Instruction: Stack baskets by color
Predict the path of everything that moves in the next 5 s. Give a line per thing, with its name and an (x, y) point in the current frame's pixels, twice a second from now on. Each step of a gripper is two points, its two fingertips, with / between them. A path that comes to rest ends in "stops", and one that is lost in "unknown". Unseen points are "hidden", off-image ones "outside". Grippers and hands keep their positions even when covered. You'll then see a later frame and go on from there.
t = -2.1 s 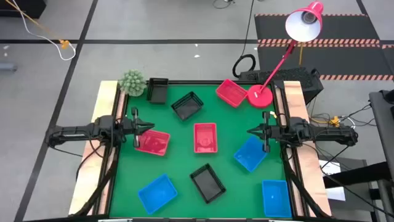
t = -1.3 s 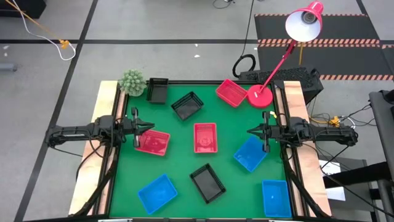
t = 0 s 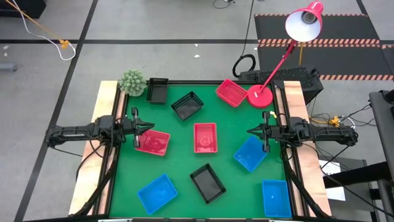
robot's left gripper: (154, 125)/(154, 126) (154, 125)/(154, 126) (154, 125)/(154, 126) (154, 126)/(154, 127) (150, 124)/(150, 124) (147, 115)/(147, 115) (158, 117)/(158, 117) (162, 118)/(162, 119) (169, 122)/(168, 130) (167, 130)/(166, 136) (154, 142)/(154, 152)
robot's right gripper: (247, 132)/(247, 132) (247, 132)/(247, 132) (247, 132)/(247, 132) (247, 132)/(247, 132) (247, 130)/(247, 130) (252, 121)/(252, 121) (256, 111)/(256, 111) (243, 112)/(243, 112) (234, 116)/(234, 116) (233, 119)/(233, 119) (233, 119)/(233, 119)

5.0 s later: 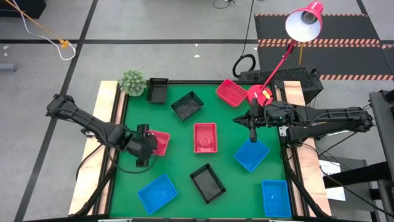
red plastic basket: (153, 142) (153, 142) (154, 142) (159, 142) (158, 140) (161, 137) (167, 131) (175, 124) (182, 117) (186, 111) (188, 111)
robot's left gripper: (154, 142)/(154, 152) (150, 146)/(150, 155) (151, 151)/(151, 152) (153, 151)/(153, 151) (155, 145)/(152, 152) (168, 139)/(172, 147) (169, 141)/(173, 147) (175, 141)/(175, 142) (187, 131)/(187, 132) (189, 125)/(189, 126) (192, 128)/(192, 128)
robot's right gripper: (233, 119)/(233, 119) (232, 121)/(232, 121) (232, 124)/(232, 124) (232, 124)/(232, 124) (232, 124)/(232, 124) (232, 124)/(232, 124) (232, 124)/(232, 124) (232, 128)/(232, 128) stops

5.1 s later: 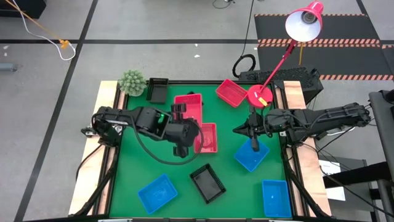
red plastic basket: (188, 112) (196, 121) (202, 128) (205, 132) (206, 135) (206, 136) (207, 135) stops
robot's left gripper: (192, 128)/(192, 129) (199, 139)/(199, 139) (204, 145)/(204, 145) (210, 148)/(210, 149) (210, 150)/(210, 151) (209, 148)/(209, 150) (208, 143)/(208, 148) (208, 142)/(209, 148) (195, 132)/(196, 139) (187, 135)/(188, 142) (189, 142)/(190, 149)
robot's right gripper: (233, 131)/(233, 131) (233, 131)/(233, 131) (234, 131)/(234, 131) (241, 131)/(241, 131) (243, 133)/(243, 133) (243, 133)/(243, 133) (243, 133)/(243, 133) (240, 139)/(240, 139) (242, 154)/(242, 154) (238, 161)/(239, 158) (238, 166)/(240, 164)

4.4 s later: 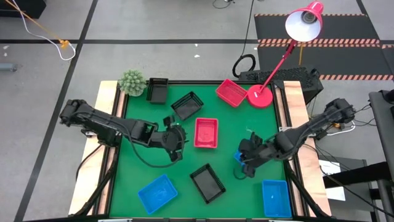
blue plastic basket: (251, 154) (251, 153) (251, 153) (251, 152) (253, 152) (252, 152) (252, 152) (253, 153) (254, 163) (260, 173) (269, 185)
robot's left gripper: (187, 134)/(188, 141) (189, 141)/(190, 148) (188, 148)/(189, 155) (187, 154)/(187, 161) (188, 156)/(188, 163) (188, 155)/(188, 163) (188, 154)/(189, 161) (185, 163)/(185, 170) (179, 174)/(179, 182) (182, 165)/(182, 173) (187, 151)/(188, 159)
robot's right gripper: (238, 160)/(239, 157) (238, 166)/(240, 163) (236, 168)/(239, 164) (236, 171)/(239, 167) (242, 169)/(245, 166) (241, 165)/(245, 162) (240, 165)/(244, 161) (243, 166)/(244, 165) (247, 171)/(247, 171) (257, 183)/(257, 183) (274, 197)/(274, 197)

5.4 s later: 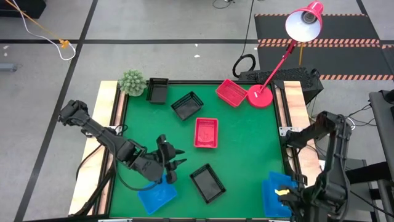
blue plastic basket: (281, 191) (279, 191) (277, 190) (275, 190) stops
blue plastic basket: (276, 199) (276, 198) (275, 197) (274, 196) (274, 193) stops
robot's left gripper: (185, 152)/(187, 159) (191, 152)/(193, 158) (192, 151)/(195, 158) (192, 152)/(195, 158) (192, 152)/(195, 158) (192, 152)/(195, 158) (193, 153)/(195, 159) (192, 150)/(195, 157) (186, 135)/(188, 141) (181, 117)/(182, 123) (180, 114)/(178, 120)
robot's right gripper: (288, 205)/(288, 204) (288, 206)/(288, 206) (286, 205)/(286, 204) (280, 205)/(280, 204) (280, 205)/(280, 205) (276, 209)/(276, 205) (274, 209)/(274, 201) (258, 186)/(258, 183) (248, 176)/(248, 176) (242, 153)/(242, 153) (236, 147)/(236, 147)

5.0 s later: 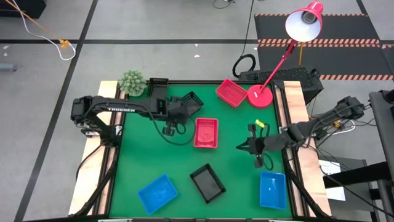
black plastic basket: (187, 105) (187, 105) (186, 105) (184, 104) (178, 97) (167, 86) (158, 81) (158, 83) (158, 87) stops
robot's left gripper: (180, 114)/(178, 120) (179, 111)/(176, 119) (178, 112)/(176, 117) (177, 116)/(177, 117) (179, 114)/(179, 114) (167, 99)/(167, 99) (158, 94)/(158, 94) (158, 96)/(158, 97) (156, 96)/(156, 96) (155, 94)/(155, 97) (156, 91)/(156, 98)

